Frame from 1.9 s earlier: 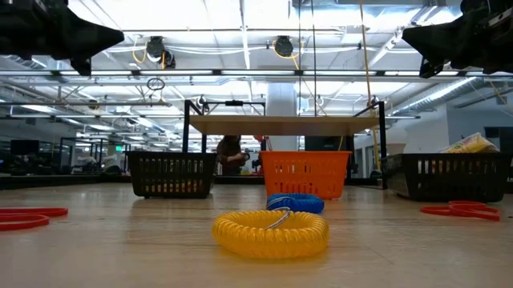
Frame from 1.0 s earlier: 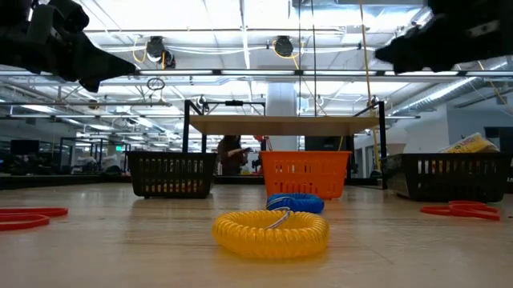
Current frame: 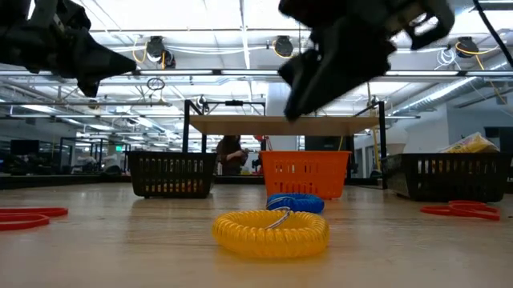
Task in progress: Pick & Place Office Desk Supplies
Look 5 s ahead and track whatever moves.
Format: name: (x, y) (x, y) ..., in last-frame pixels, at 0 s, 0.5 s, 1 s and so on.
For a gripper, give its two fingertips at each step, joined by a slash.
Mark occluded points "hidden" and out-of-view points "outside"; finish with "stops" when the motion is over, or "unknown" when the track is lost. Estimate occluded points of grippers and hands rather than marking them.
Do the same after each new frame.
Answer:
blue coil wristband: (295, 203) (295, 203) (295, 203) (291, 195) (286, 187) (263, 40) (325, 11) (394, 20) (402, 26) (400, 34) hidden
robot's left gripper: (136, 66)/(135, 65) (136, 66)/(135, 64) (135, 65)/(135, 65) (136, 66)/(135, 64) (135, 68)/(135, 66) (134, 76)/(133, 74) stops
robot's right gripper: (306, 110)/(294, 115) (311, 137)/(297, 142) (296, 146)/(285, 147) (291, 189)/(283, 186) (285, 175)/(284, 175) (245, 17)/(245, 17) (347, 12)/(347, 12) (391, 23)/(390, 23) (394, 32)/(393, 32) (378, 37)/(378, 37) (306, 97)/(306, 97)

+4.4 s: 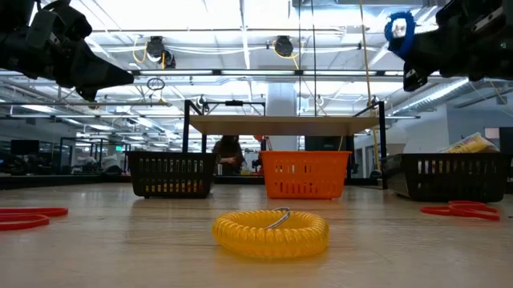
robot's left gripper: (133, 79)/(133, 78) (134, 79)/(133, 78) (134, 80)/(133, 79) (133, 83)/(133, 81) (131, 92)/(131, 91) (131, 91)/(130, 90) (129, 91)/(129, 89) (130, 92)/(129, 91) (129, 102)/(128, 101) (129, 103)/(128, 102) (127, 108)/(126, 107)
robot's right gripper: (387, 37)/(387, 38) (319, 86)/(318, 86) (295, 139)/(295, 139) (299, 112)/(298, 118) (363, 7)/(360, 11) (387, 29)/(387, 29) (388, 39)/(388, 39) (388, 54)/(388, 54) (388, 59)/(388, 59) (387, 63)/(387, 63) (387, 64)/(387, 64)

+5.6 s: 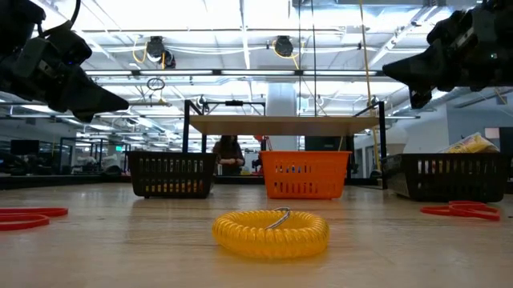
yellow packet: hidden hidden hidden hidden hidden hidden hidden (508, 166) (478, 125) (429, 56) (400, 16)
robot's right gripper: (385, 62)/(385, 62) (381, 29)/(381, 29) outside outside outside outside outside outside outside outside outside/(392, 6)

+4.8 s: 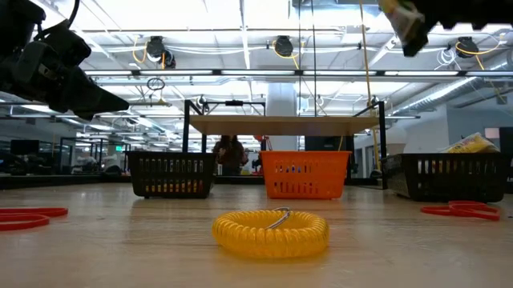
yellow packet: (399, 15) (402, 18) (405, 20) (409, 52) (415, 105) (421, 148) (426, 153) (431, 157) stops
robot's left gripper: (128, 106)/(127, 105) (128, 106)/(127, 105) (128, 106)/(127, 105) (128, 106)/(127, 105) (128, 106)/(127, 105) (128, 106)/(127, 105) (129, 105)/(128, 104) (130, 106)/(129, 106) (136, 102)/(136, 102) (137, 97)/(137, 97) (135, 106)/(135, 106)
robot's right gripper: outside (401, 15)/(396, 24) (400, 7)/(396, 15) (365, 28)/(365, 33) (398, 115)/(399, 116) (408, 137)/(409, 137) (381, 65)/(383, 73) (387, 15)/(386, 16) outside (401, 9)/(401, 9) (406, 26)/(406, 26)

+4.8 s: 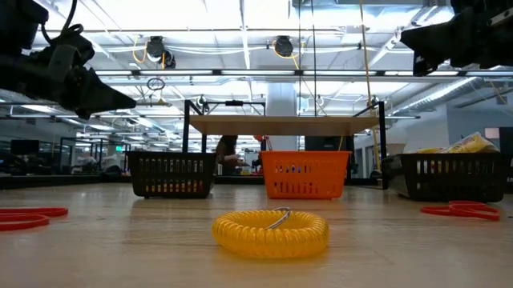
red rubber band: (30, 212) (30, 212) (30, 212) (30, 212) (30, 212) (30, 212) (30, 212) (33, 200) (34, 198) (36, 195) (98, 54)
red rubber band: (14, 222) (14, 222) (14, 222) (14, 222) (14, 222) (14, 222) (14, 222) (12, 220) (15, 208) (18, 198) (54, 102)
robot's left gripper: (136, 104)/(136, 103) (133, 107)/(132, 106) (132, 107)/(132, 106) (130, 115)/(130, 115) (117, 114)/(117, 114) (18, 183)/(6, 181) (12, 204)/outside outside outside outside (90, 70)/(89, 70)
robot's right gripper: (403, 22)/(403, 22) (412, 27)/(412, 27) (403, 44)/(403, 44) stops

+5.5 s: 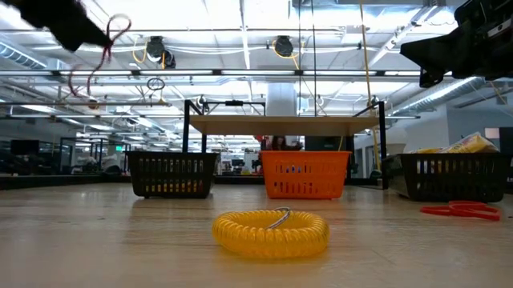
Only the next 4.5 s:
red rubber band: (116, 36) (115, 56) (115, 77) (116, 91) (126, 82) (136, 72) hidden hidden hidden hidden
red rubber band: (88, 75) (94, 89) (100, 102) (107, 111) (119, 102) (131, 93) hidden hidden hidden hidden
robot's left gripper: (111, 42)/(111, 42) (112, 79)/(112, 79) (111, 92)/(111, 92) (111, 98)/(111, 98) (111, 98)/(111, 98) (125, 67)/(125, 67) (181, 68)/(181, 68) (180, 141)/(180, 141) (176, 168)/(176, 169) (178, 128)/(177, 124)

